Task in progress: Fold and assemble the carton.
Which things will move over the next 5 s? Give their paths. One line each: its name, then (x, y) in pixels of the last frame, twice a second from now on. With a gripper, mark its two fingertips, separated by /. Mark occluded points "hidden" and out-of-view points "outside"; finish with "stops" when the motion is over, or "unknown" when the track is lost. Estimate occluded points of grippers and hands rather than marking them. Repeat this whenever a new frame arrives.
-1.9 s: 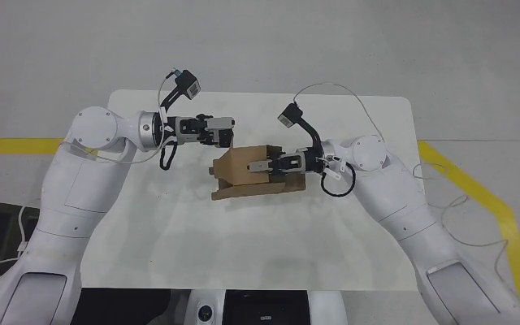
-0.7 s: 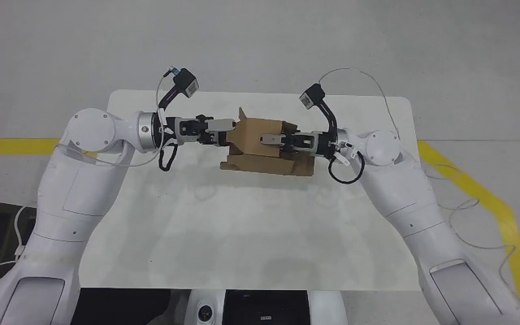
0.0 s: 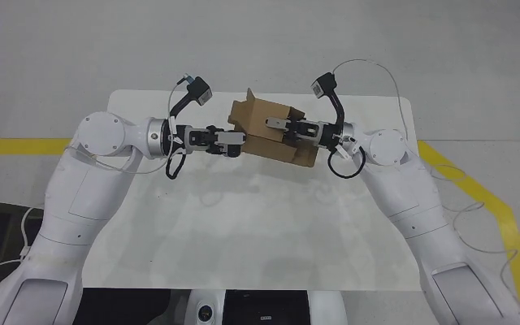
brown cardboard carton: (271, 130) (268, 125) (265, 119) (268, 121) (279, 132) (291, 143) (287, 143) (284, 144) (282, 145) (280, 146) (282, 142)
robot's left gripper: (241, 145)/(243, 137) (246, 152)/(249, 146) (246, 148)/(250, 144) (244, 147)/(247, 143) (218, 129)/(228, 123) (216, 135)/(235, 132) (224, 140)/(245, 139) (231, 142)/(250, 142) (232, 144)/(251, 145) stops
robot's right gripper: (266, 122)/(266, 122) (263, 117)/(263, 117) (254, 124)/(254, 124) (252, 126)/(252, 126) (276, 124)/(276, 124) (286, 144)/(286, 144) (287, 142)/(287, 142) (276, 147)/(276, 147) (271, 150)/(271, 150) (273, 147)/(273, 147) (275, 145)/(274, 146)

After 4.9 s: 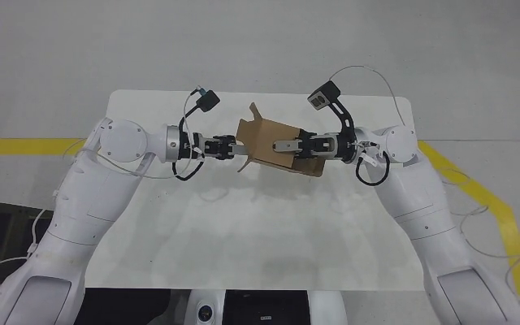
brown cardboard carton: (279, 145) (294, 129) (288, 131) (282, 139) (275, 141) (275, 141) (279, 153) (280, 159) (277, 156) (275, 153) (273, 154)
robot's left gripper: (235, 148)/(253, 150) (226, 143)/(245, 145) (227, 143)/(248, 145) (227, 136)/(247, 137) (232, 141)/(252, 145) (232, 141)/(252, 145) (225, 137)/(245, 135) (217, 128)/(237, 122) (225, 136)/(244, 135) (231, 140)/(251, 141) (231, 139)/(251, 141)
robot's right gripper: (273, 147)/(273, 147) (287, 126)/(287, 126) (281, 127)/(281, 127) (274, 138)/(274, 138) (269, 140)/(269, 140) (269, 140)/(268, 141) (271, 146)/(271, 146) (267, 174)/(267, 174) (269, 154)/(269, 155) stops

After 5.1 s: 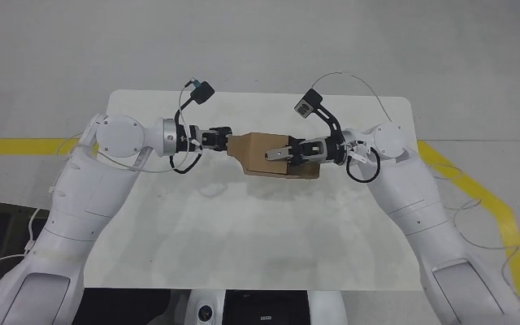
brown cardboard carton: (272, 154) (280, 146) (282, 149) (279, 149) (280, 148) (277, 149) (275, 149) (274, 147) (275, 147) (277, 145) (282, 158)
robot's left gripper: (231, 139)/(251, 140) (224, 133)/(243, 132) (220, 129)/(239, 129) (217, 132)/(242, 133) (217, 135)/(241, 135) (220, 136)/(241, 135) (224, 139)/(244, 141) (229, 141)/(243, 139) (237, 143)/(251, 143) (233, 137)/(247, 136) (217, 119)/(231, 126)
robot's right gripper: (265, 156)/(265, 156) (273, 146)/(273, 146) (273, 149)/(273, 149) (270, 149)/(270, 149) (270, 148)/(270, 148) (265, 149)/(265, 149) (262, 147)/(261, 147) (262, 145)/(261, 145) (262, 144)/(262, 144) (267, 141)/(267, 141) (265, 156)/(266, 156)

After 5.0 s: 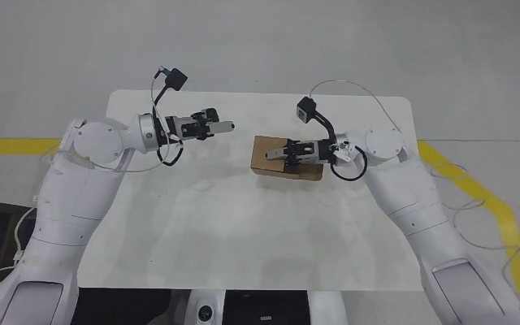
brown cardboard carton: (282, 158) (278, 170) (285, 172) (287, 173) (282, 171) stops
robot's left gripper: (217, 119)/(231, 126) (204, 118)/(223, 140) (191, 121)/(217, 151) (190, 121)/(217, 154) (188, 119)/(216, 153) (209, 128)/(232, 172) (225, 132)/(246, 180) (222, 130)/(244, 178) (236, 139)/(244, 191) (251, 139)/(258, 188) (255, 138)/(262, 186)
robot's right gripper: (265, 156)/(266, 156) (259, 169)/(259, 169) (259, 164)/(270, 174) (265, 167)/(275, 177) (252, 159)/(260, 169) (269, 160)/(282, 176) (289, 155)/(299, 168) (296, 156)/(305, 165) (295, 162)/(304, 171) (288, 181)/(296, 191) (283, 180)/(290, 193)

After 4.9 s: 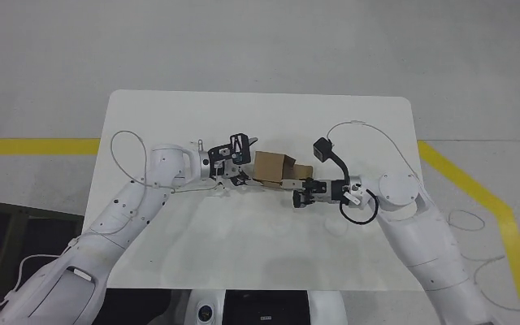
brown cardboard carton: (279, 171) (276, 170) (273, 169) (272, 171) (272, 174) (273, 174) (273, 174) (271, 175) (271, 175) (267, 177) (266, 177)
robot's left gripper: (254, 138)/(261, 186) (257, 140)/(263, 188) (257, 143)/(262, 191) (259, 144)/(263, 192) (258, 145)/(261, 194) (258, 145)/(262, 194) (258, 145)/(262, 194) (257, 146)/(261, 194) (257, 146)/(261, 194) (255, 146)/(259, 194) (253, 148)/(257, 196)
robot's right gripper: (282, 183)/(290, 197) (283, 172)/(288, 186) (282, 162)/(285, 178) (273, 159)/(275, 175) (269, 158)/(271, 175) (286, 159)/(288, 175) (285, 156)/(291, 167) (277, 166)/(285, 175) (270, 165)/(276, 177) (267, 162)/(271, 178) (263, 158)/(266, 175)

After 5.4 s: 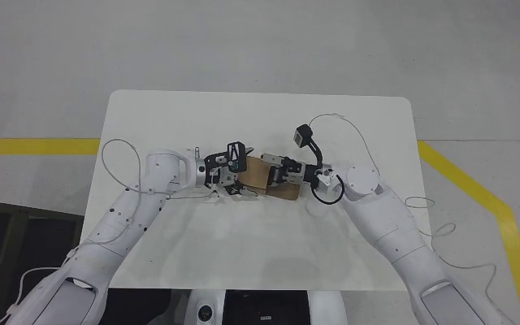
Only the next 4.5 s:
robot's right gripper: (264, 156)/(263, 174) (266, 159)/(266, 177) (282, 162)/(288, 179) (288, 171)/(294, 185) (295, 175)/(299, 192) (296, 174)/(295, 192) (292, 170)/(286, 188) (294, 164)/(282, 180) (286, 159)/(273, 176) (275, 165)/(271, 177)

